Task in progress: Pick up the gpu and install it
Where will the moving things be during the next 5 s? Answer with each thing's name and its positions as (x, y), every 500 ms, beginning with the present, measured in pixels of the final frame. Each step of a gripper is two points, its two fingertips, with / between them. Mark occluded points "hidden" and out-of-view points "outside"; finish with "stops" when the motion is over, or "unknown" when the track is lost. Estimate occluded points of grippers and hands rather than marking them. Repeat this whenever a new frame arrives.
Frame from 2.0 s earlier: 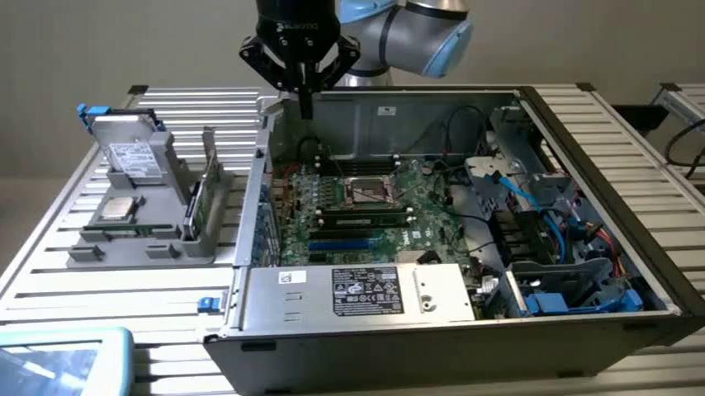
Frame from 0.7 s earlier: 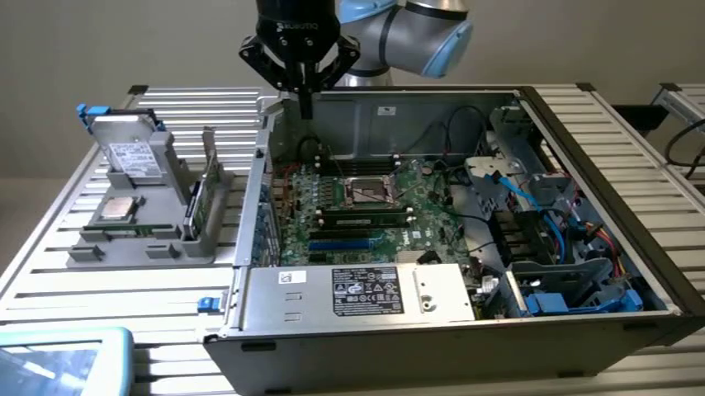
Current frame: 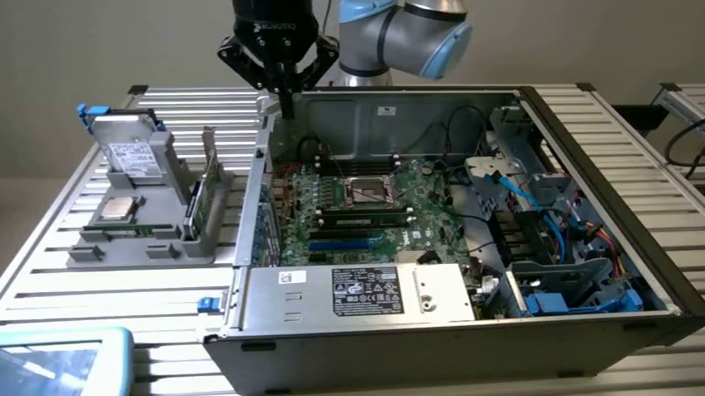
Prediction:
gripper: (289, 114)/(289, 114) (270, 114)/(270, 114) (252, 114)/(252, 114) (233, 115)/(233, 115) (214, 115)/(214, 115) (195, 116)/(195, 116) (181, 118)/(181, 118) (175, 119)/(174, 119) (168, 120)/(168, 120) stops

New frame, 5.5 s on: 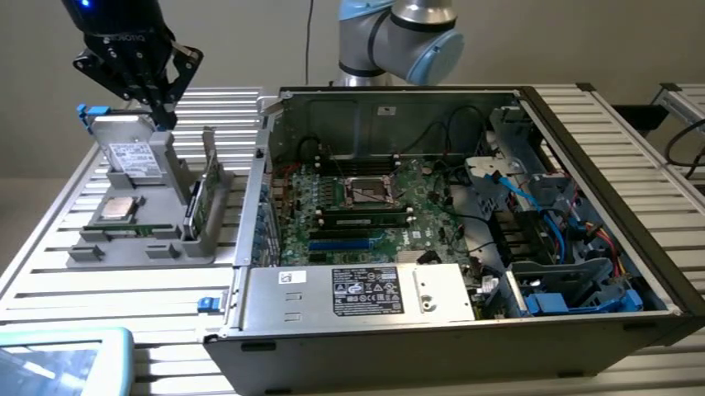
gripper: (169, 123)/(169, 123) (169, 123)/(169, 123) (169, 123)/(168, 123) (178, 124)/(160, 123) (184, 123)/(153, 122) (184, 123)/(153, 123) (184, 123)/(153, 123) (184, 123)/(153, 123) (185, 126)/(154, 125) (187, 131)/(156, 130) (184, 133)/(153, 132)

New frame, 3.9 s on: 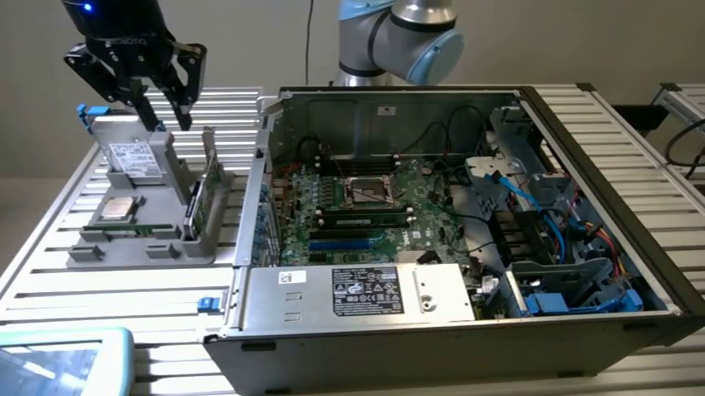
gripper: (185, 125)/(153, 124) (187, 130)/(156, 130) (185, 133)/(154, 132) (183, 135)/(152, 134) (185, 141)/(154, 140) (187, 147)/(157, 146) (189, 152)/(159, 151) (190, 156)/(161, 155) (192, 161)/(164, 160) (195, 166)/(167, 165) (198, 171)/(170, 170)

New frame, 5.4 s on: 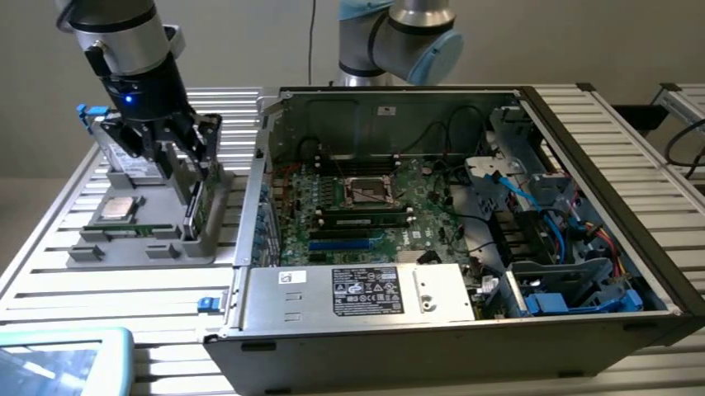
gripper: (202, 174)/(169, 173) (204, 179)/(171, 177) (206, 183)/(173, 182) (207, 186)/(174, 184) (207, 187)/(175, 185) (208, 191)/(177, 189) (210, 195)/(179, 193) stops

